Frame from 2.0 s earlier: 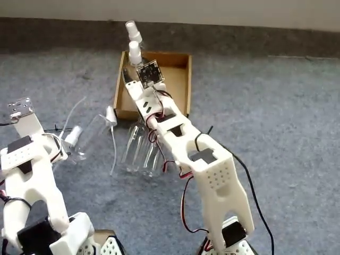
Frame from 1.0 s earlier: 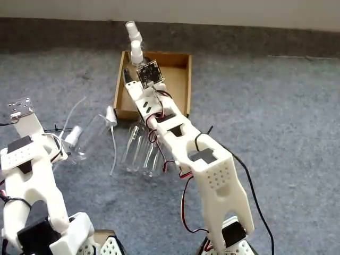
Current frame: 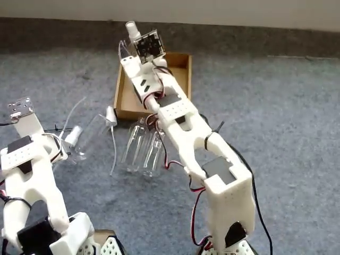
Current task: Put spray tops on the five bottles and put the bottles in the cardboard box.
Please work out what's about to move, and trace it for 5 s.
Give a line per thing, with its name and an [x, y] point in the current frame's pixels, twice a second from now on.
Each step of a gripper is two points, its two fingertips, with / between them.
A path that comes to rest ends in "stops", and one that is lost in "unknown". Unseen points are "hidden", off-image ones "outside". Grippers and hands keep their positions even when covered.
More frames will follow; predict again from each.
clear plastic bottle: [154, 151] [154, 151] [154, 151] [156, 153] [163, 161] [211, 157] hidden hidden hidden [255, 148] [254, 136]
right gripper: [121, 41]/[150, 33] [116, 38]/[146, 28] [139, 100]/[169, 90] [149, 140]/[175, 134] [150, 154]/[173, 151] [202, 154]/[224, 151] [236, 136]/[259, 137] [256, 147]/[277, 152] [263, 163]/[284, 168] [250, 159]/[272, 162] [240, 135]/[263, 138]

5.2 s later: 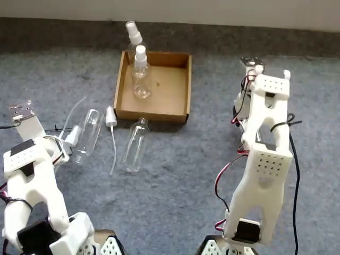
clear plastic bottle: [254, 129] [252, 121] [250, 121] [251, 122] [251, 122] [253, 122] [254, 121] hidden hidden [245, 123] hidden
left gripper: [48, 157]/[57, 154] [48, 158]/[58, 155] [49, 159]/[58, 156] [49, 159]/[58, 156] [49, 159]/[58, 156] [49, 159]/[58, 156] [49, 159]/[58, 156] [47, 155]/[57, 152] [46, 152]/[55, 149] [63, 123]/[78, 121] [89, 114]/[107, 115]
right gripper: [237, 125]/[261, 127] [240, 110]/[266, 112] [233, 108]/[269, 109] [227, 111]/[275, 109] [229, 105]/[278, 105] [231, 108]/[280, 106] [233, 109]/[283, 107] [242, 104]/[278, 104] [251, 98]/[274, 100] [238, 115]/[263, 114] [232, 143]/[257, 142]

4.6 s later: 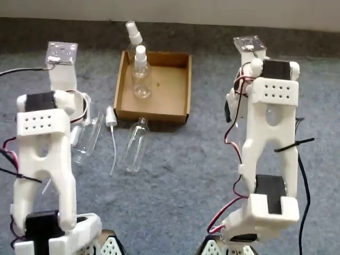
clear plastic bottle: [245, 123] hidden hidden hidden hidden hidden [186, 137] [184, 141] [184, 141] [184, 139] [184, 135]
white spray top with tube: [112, 126] [112, 126] [108, 130] [105, 134] [89, 129] [85, 102] [131, 71] [159, 72] [165, 80] [171, 92] [178, 106]
left gripper: [66, 117]/[82, 116] [94, 114]/[113, 115] [96, 119]/[112, 120] [99, 124]/[111, 125] [84, 116]/[95, 117] [74, 83]/[89, 83] [118, 50]/[138, 51] [148, 50]/[168, 52] [156, 58]/[175, 61] [158, 65]/[180, 70] [158, 71]/[184, 78]
right gripper: [236, 118]/[260, 117] [231, 150]/[256, 148] [231, 150]/[256, 148] [231, 151]/[256, 149] [221, 150]/[247, 146] [194, 142]/[219, 132] [172, 134]/[195, 120] [169, 138]/[192, 124] [168, 138]/[191, 124] [169, 135]/[192, 121] [169, 131]/[193, 117]

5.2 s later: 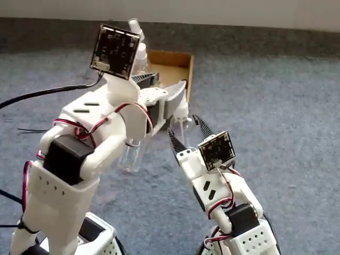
clear plastic bottle: [184, 134] [184, 134] [182, 116] [152, 80] [134, 68] [134, 80] [134, 87] stops
white spray top with tube: [181, 112] [181, 114] [179, 94] [149, 56] [133, 44] [133, 58] [131, 66] stops
left gripper: [158, 73]/[186, 81] [161, 80]/[186, 89] [115, 67]/[144, 71] [62, 123]/[83, 122] [41, 147]/[59, 143] stops
right gripper: [169, 129]/[193, 115] [169, 131]/[193, 116] [166, 112]/[191, 98] [136, 75]/[161, 62] [118, 62]/[142, 51] [120, 75]/[141, 64] [121, 82]/[141, 70] stops

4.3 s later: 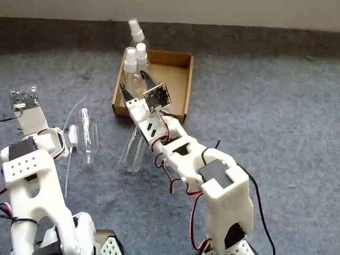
clear plastic bottle: [133, 87] [135, 87] [136, 88] [137, 88] [138, 94] [138, 92] [138, 92] [139, 93] [141, 95] [142, 95] [144, 94]
white spray top with tube: [131, 67] [132, 68] [134, 68] [135, 69] [134, 79] [133, 75] [133, 75] [135, 76] [139, 78] [140, 79] [144, 76]
right gripper: [120, 82]/[140, 71] [122, 83]/[142, 71] [123, 83]/[144, 72] [125, 84]/[146, 72] [123, 83]/[144, 72] [123, 83]/[144, 72] [123, 83]/[144, 72] [124, 84]/[145, 72] [126, 86]/[147, 74] [127, 87]/[147, 74] [127, 88]/[159, 72]

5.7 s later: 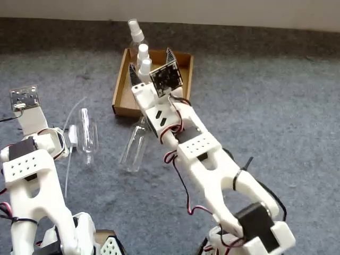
clear plastic bottle: [135, 145] [135, 145] [138, 147] [145, 151] [195, 146] [235, 143] hidden hidden hidden hidden [257, 150]
right gripper: [131, 63]/[168, 48] [127, 117]/[159, 110] [129, 150]/[155, 149] [137, 153]/[159, 153] [186, 149]/[209, 149] [227, 148]/[250, 148] [236, 147]/[258, 147] [240, 142]/[262, 143] [245, 137]/[266, 139] [244, 141]/[266, 144] [245, 144]/[268, 148]

